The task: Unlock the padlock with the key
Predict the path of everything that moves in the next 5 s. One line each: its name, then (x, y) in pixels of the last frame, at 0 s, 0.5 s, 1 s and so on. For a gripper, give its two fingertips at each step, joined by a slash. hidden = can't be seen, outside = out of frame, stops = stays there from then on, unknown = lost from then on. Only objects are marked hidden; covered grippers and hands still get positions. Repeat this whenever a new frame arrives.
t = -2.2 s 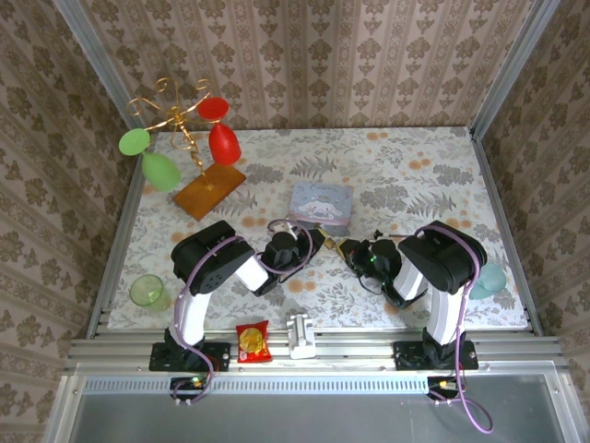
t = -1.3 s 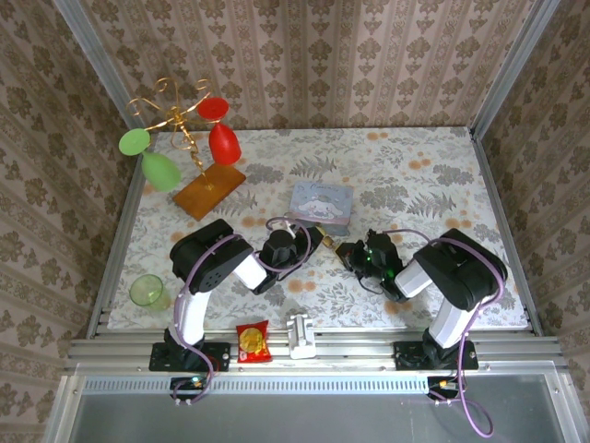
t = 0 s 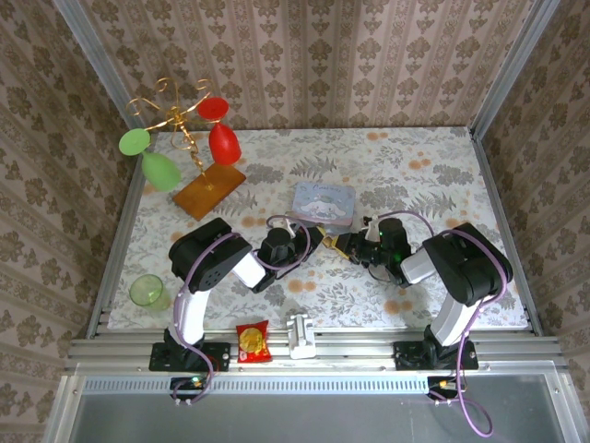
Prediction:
small brass padlock with key: (327, 240) (327, 241) (328, 241) (329, 240) (330, 240) (330, 240) (330, 241) (331, 243) (331, 245) (334, 249) (339, 253)
robot's left gripper: (324, 232)/(325, 232) (324, 232)/(325, 232) (325, 232)/(325, 232) (325, 231)/(325, 231) (326, 230)/(327, 230) (329, 231)/(329, 231) (329, 231)/(329, 231) (326, 236)/(326, 236) (322, 238)/(323, 237) (313, 240)/(320, 237) (325, 241)/(335, 243)
robot's right gripper: (332, 242)/(335, 246) (333, 244)/(334, 246) (335, 246)/(337, 248) (340, 241)/(349, 241) (334, 254)/(343, 251) (332, 253)/(341, 248) (335, 249)/(338, 248) (335, 253)/(337, 252) (334, 254)/(335, 254) (338, 261)/(339, 262) (340, 262)/(343, 264)

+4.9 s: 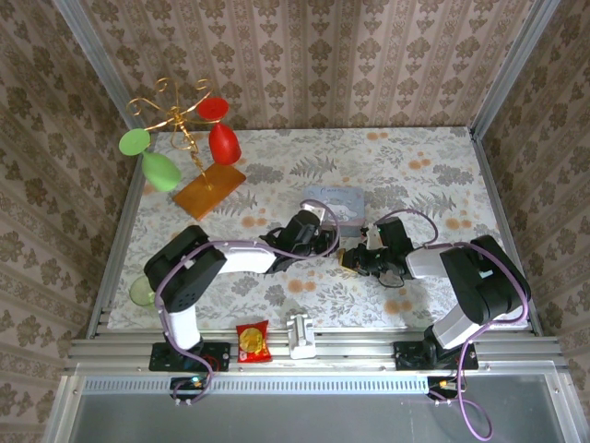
small brass padlock with key: (339, 252) (337, 253) (335, 253) (334, 253) (334, 252) (335, 253) (338, 253) (342, 250) (351, 244) (365, 240) (380, 247)
light blue tin box: (333, 210) (334, 210) (334, 210) (334, 210) (334, 210) (334, 210) (335, 210) (339, 210) (339, 210) (332, 207) (322, 204)
robot's left gripper: (327, 235)/(337, 237) (324, 246)/(330, 247) (313, 227)/(322, 229) (295, 238)/(304, 239) (298, 238)/(306, 239) (302, 230)/(310, 231) (328, 196)/(336, 200) (328, 204)/(331, 206) (325, 206)/(326, 206) (318, 203)/(319, 203) (306, 195)/(306, 195)
robot's right gripper: (341, 263)/(343, 264) (342, 259)/(348, 263) (345, 245)/(356, 248) (333, 242)/(342, 243) (332, 244)/(339, 245) (333, 241)/(336, 242) (338, 240)/(339, 240) (344, 239)/(344, 239) (353, 231)/(353, 232) (371, 226)/(371, 226) (392, 229)/(392, 229)

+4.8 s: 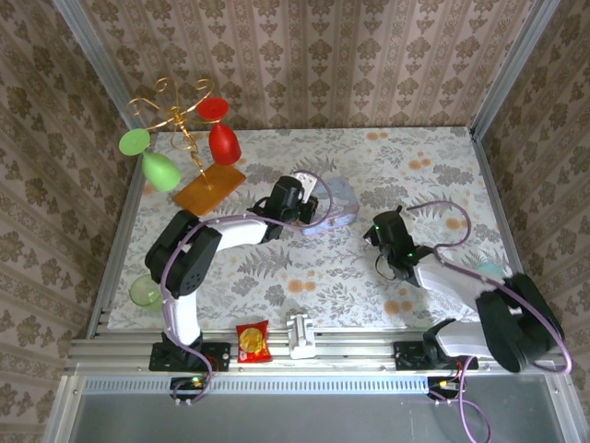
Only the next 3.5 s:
small brass padlock with key: (374, 242) (389, 256) (382, 259) stops
light blue tin box: (326, 206) (316, 202) stops
robot's left gripper: (312, 198)/(313, 198) (302, 194)/(302, 194) (298, 195)/(299, 196) (287, 193)/(298, 197) (240, 187)/(273, 196) (182, 213)/(216, 215) (175, 213)/(207, 212) (178, 208)/(209, 208)
robot's right gripper: (378, 227)/(379, 227) (397, 247)/(397, 247) (382, 250)/(382, 250) (376, 249)/(383, 250) (371, 221)/(404, 223) (404, 211)/(437, 214) (399, 210)/(431, 213) (394, 205)/(425, 205)

